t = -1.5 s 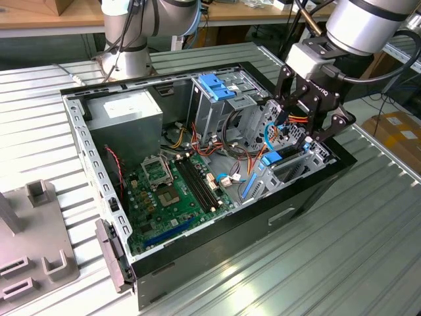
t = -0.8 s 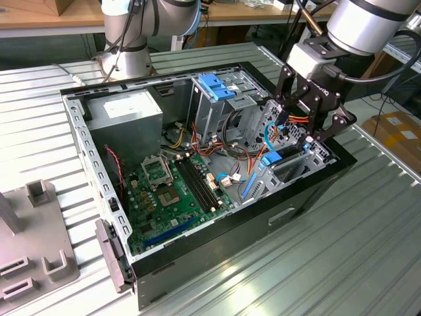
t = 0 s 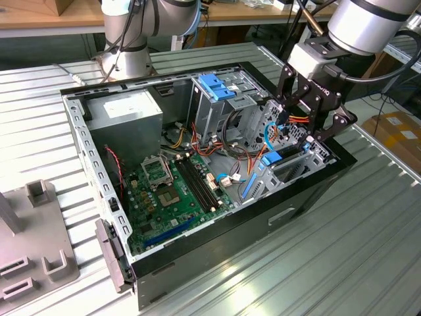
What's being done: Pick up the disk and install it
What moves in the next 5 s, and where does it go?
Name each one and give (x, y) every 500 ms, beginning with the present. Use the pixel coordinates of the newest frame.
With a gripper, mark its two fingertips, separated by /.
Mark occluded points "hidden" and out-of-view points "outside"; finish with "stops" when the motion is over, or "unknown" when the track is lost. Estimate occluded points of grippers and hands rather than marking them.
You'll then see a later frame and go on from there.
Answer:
gripper: (282, 123)/(300, 143) (282, 123)/(300, 143) (282, 123)/(301, 143) (283, 123)/(301, 143) (281, 122)/(299, 141) (282, 122)/(300, 141) (283, 122)/(301, 141) (283, 122)/(301, 140) (288, 128)/(295, 136) (290, 131)/(292, 133) (290, 131)/(292, 133)

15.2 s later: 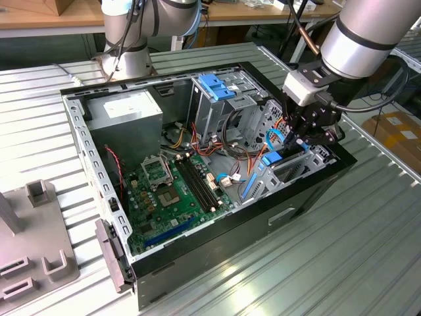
gripper: (290, 141)/(292, 143) (290, 141)/(292, 144) (290, 141)/(292, 144) (289, 142)/(291, 144) (289, 142)/(291, 145) (288, 144)/(290, 146) (288, 144)/(290, 146) (286, 141)/(292, 149) (287, 139)/(294, 147) (291, 132)/(298, 140) (295, 125)/(303, 133)

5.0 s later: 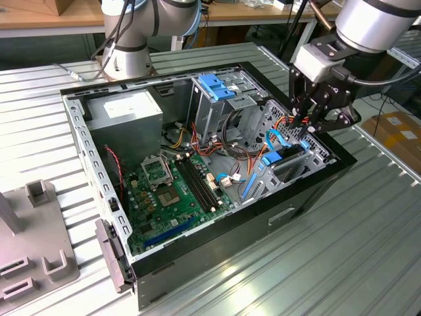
gripper: (295, 125)/(303, 133) (297, 123)/(304, 131) (293, 125)/(300, 133) (303, 120)/(311, 128) (300, 121)/(307, 129) (297, 122)/(304, 130) (297, 122)/(304, 130) (297, 122)/(304, 130) (297, 121)/(304, 129) (301, 117)/(308, 125) (303, 116)/(310, 123)

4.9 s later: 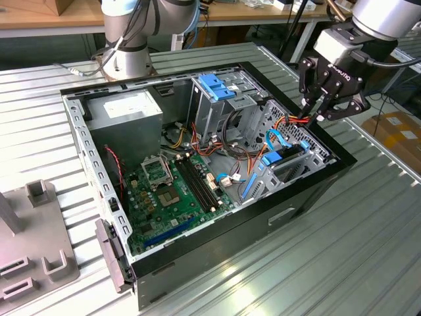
gripper: (302, 116)/(310, 124) (303, 114)/(310, 121) (303, 111)/(310, 118) (305, 110)/(313, 117) (309, 109)/(317, 115) (310, 109)/(318, 116) (309, 109)/(318, 116) (309, 110)/(317, 116) (308, 110)/(317, 116) stops

